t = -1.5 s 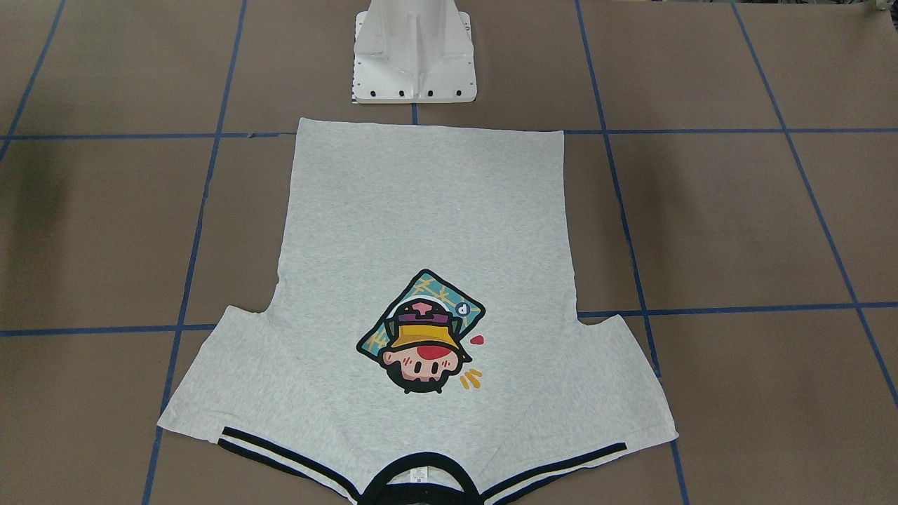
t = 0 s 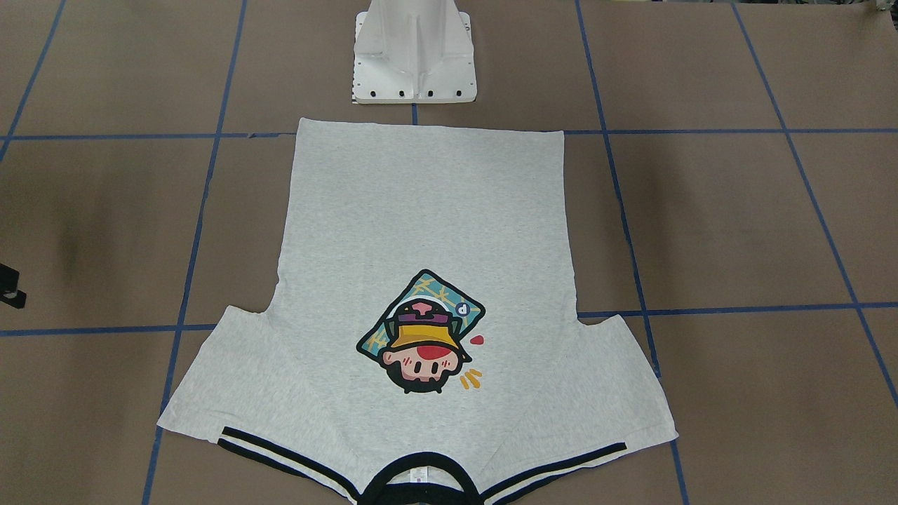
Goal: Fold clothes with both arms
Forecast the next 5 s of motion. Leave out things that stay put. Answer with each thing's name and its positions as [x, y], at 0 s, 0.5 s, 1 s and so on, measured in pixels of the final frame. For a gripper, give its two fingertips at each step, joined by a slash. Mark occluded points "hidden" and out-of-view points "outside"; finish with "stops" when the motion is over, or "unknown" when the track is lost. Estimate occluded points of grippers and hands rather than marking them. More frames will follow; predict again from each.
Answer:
robot's right gripper: [18, 300]/outside [112, 403]/[54, 402] [169, 435]/[119, 423] [177, 429]/[132, 418] [174, 429]/[144, 422] [168, 426]/[159, 424] [183, 422]/[183, 422] [282, 388]/[282, 388] [319, 411]/[318, 411] [312, 429]/[299, 425] [316, 407]/[264, 399]

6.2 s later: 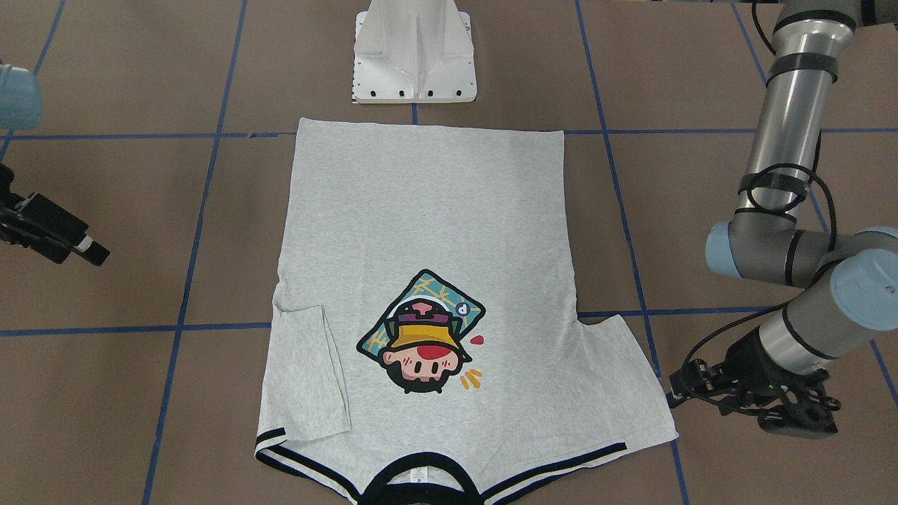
robot's left gripper: [718, 409]/[670, 401] [696, 424]/[658, 418] [689, 430]/[667, 427] [682, 433]/[664, 431] [678, 432]/[663, 431] [676, 437]/[676, 437] [658, 419]/[658, 419] [548, 406]/[548, 406] [540, 439]/[539, 439] [537, 406]/[504, 403] [533, 296]/[496, 284]
robot's right gripper: [105, 261]/[68, 260] [93, 243]/[57, 242] [90, 241]/[54, 241] [88, 243]/[52, 242] [89, 244]/[53, 243] [88, 245]/[52, 243] [88, 245]/[52, 244] [87, 247]/[51, 245] [86, 250]/[50, 247] [150, 257]/[108, 250] [293, 192]/[250, 180]

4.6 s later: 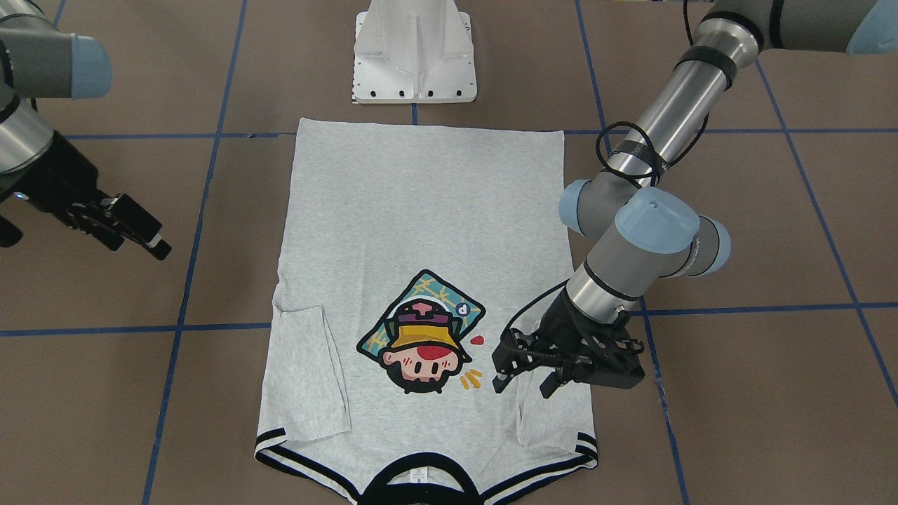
robot's left gripper: [536, 393]/[500, 388] [536, 283]/[500, 271] [558, 222]/[522, 206] [556, 214]/[520, 197] [553, 212]/[516, 195] [554, 212]/[516, 195] [557, 212]/[521, 196] [561, 209]/[524, 193] [571, 173]/[539, 165] [570, 145]/[538, 147] [568, 136]/[536, 143]
robot's right gripper: [168, 254]/[125, 245] [306, 182]/[264, 169] [345, 129]/[310, 113] [334, 118]/[304, 98] [323, 125]/[293, 104] [319, 130]/[292, 109] [312, 131]/[299, 120] [307, 126]/[306, 125] [308, 119]/[307, 118] stops

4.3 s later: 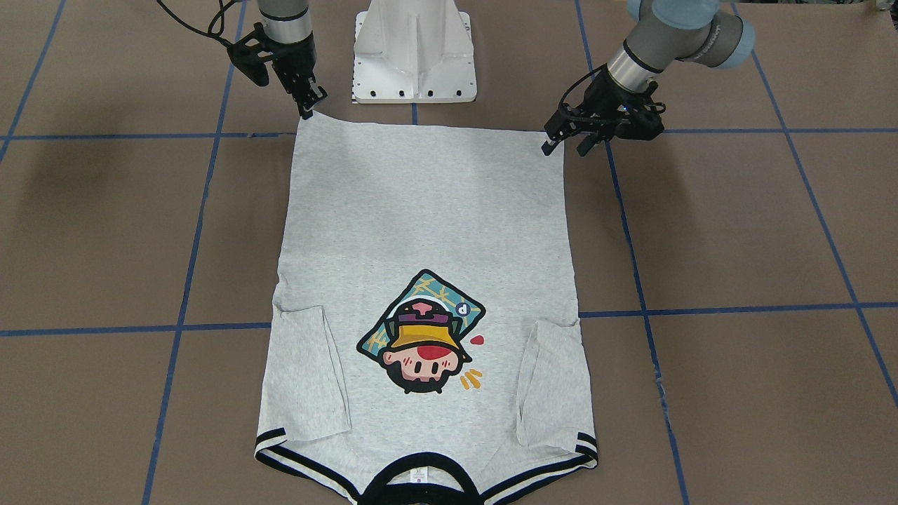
grey cartoon-print T-shirt: [427, 314] [427, 314] [427, 314] [427, 314] [427, 314] [424, 303] [421, 282] [420, 281] [420, 291] [420, 308] [420, 328]
robot's left gripper: [576, 155]/[544, 154] [567, 138]/[535, 144] [567, 135]/[537, 142] [565, 133]/[539, 140] [557, 136]/[548, 138] [547, 118]/[546, 118] [534, 89]/[533, 89] [527, 74]/[526, 74] [532, 127]/[531, 127] [563, 227]/[562, 227] [568, 296]/[567, 296]
robot's right gripper: [307, 118]/[307, 117] [308, 118]/[307, 117] [308, 118]/[307, 118] [308, 118]/[308, 118] [309, 118]/[308, 118] [308, 115]/[307, 114] [297, 87]/[296, 87] [287, 80]/[286, 80] [287, 125]/[287, 125] [268, 210]/[267, 209] [254, 270]/[254, 269]

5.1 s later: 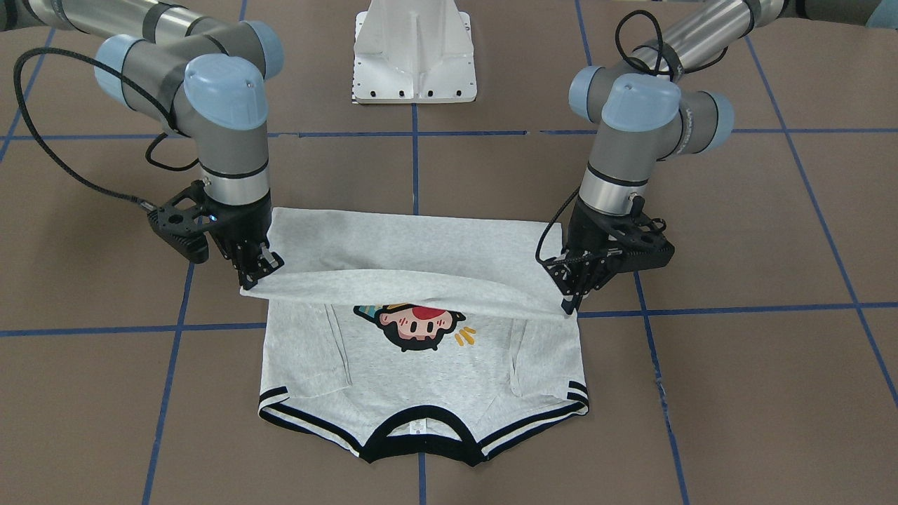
grey cartoon-print T-shirt: [420, 332] [421, 338] [422, 343] [422, 346] [422, 346] [422, 346] [422, 346] [422, 346] [410, 326] [386, 287] [363, 247]
robot's left gripper: [569, 312]/[568, 312] [591, 362]/[590, 362] [600, 382]/[597, 382] [629, 394]/[613, 397] [625, 379]/[603, 382] [629, 363]/[598, 364] [633, 364]/[601, 365] [636, 365]/[604, 366] [639, 364]/[607, 365] [628, 334]/[597, 333] [608, 225]/[567, 209]
robot's right gripper: [250, 287]/[249, 286] [238, 354]/[237, 353] [245, 371]/[243, 370] [266, 375]/[250, 364] [288, 298]/[245, 278] [295, 266]/[264, 242] [295, 260]/[269, 235] [289, 251]/[276, 239] [285, 241]/[285, 241] [267, 201]/[267, 201] [280, 107]/[279, 106]

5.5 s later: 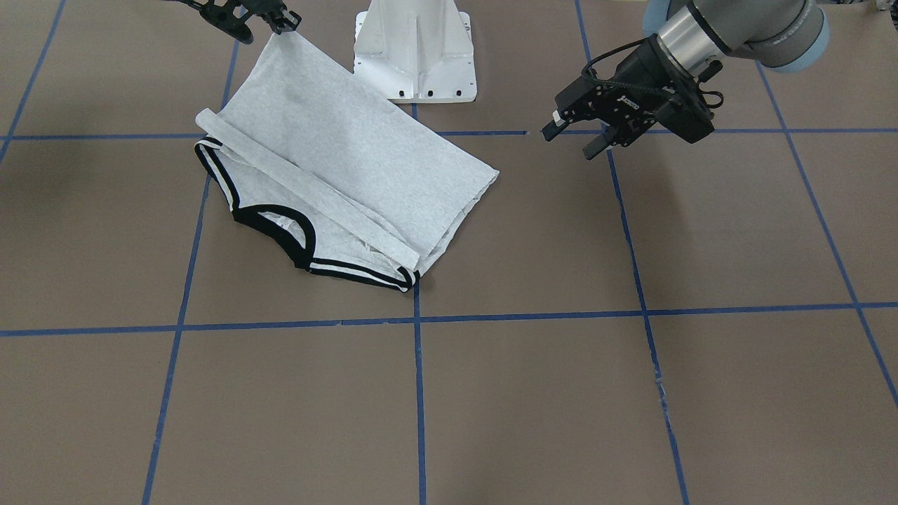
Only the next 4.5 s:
grey cartoon-print T-shirt: [340, 171] [340, 169] [341, 168] [341, 167] [341, 167] [341, 167] [356, 172] [377, 184] [403, 238] [424, 278]
robot's left gripper: [582, 157]/[545, 139] [550, 148]/[513, 142] [517, 142]/[481, 145] [497, 144]/[466, 151] [494, 157]/[468, 163] [493, 164]/[475, 169] [496, 176]/[496, 176] [521, 218]/[521, 219] [539, 350]/[538, 350] [534, 425]/[532, 426]
robot's right gripper: [280, 31]/[279, 30] [295, 28]/[276, 16] [306, 114]/[272, 88] [269, 170]/[231, 146] [263, 184]/[225, 160] [264, 189]/[226, 164] [268, 192]/[230, 167] [273, 192]/[234, 167] [279, 191]/[240, 168] [283, 193]/[244, 170]

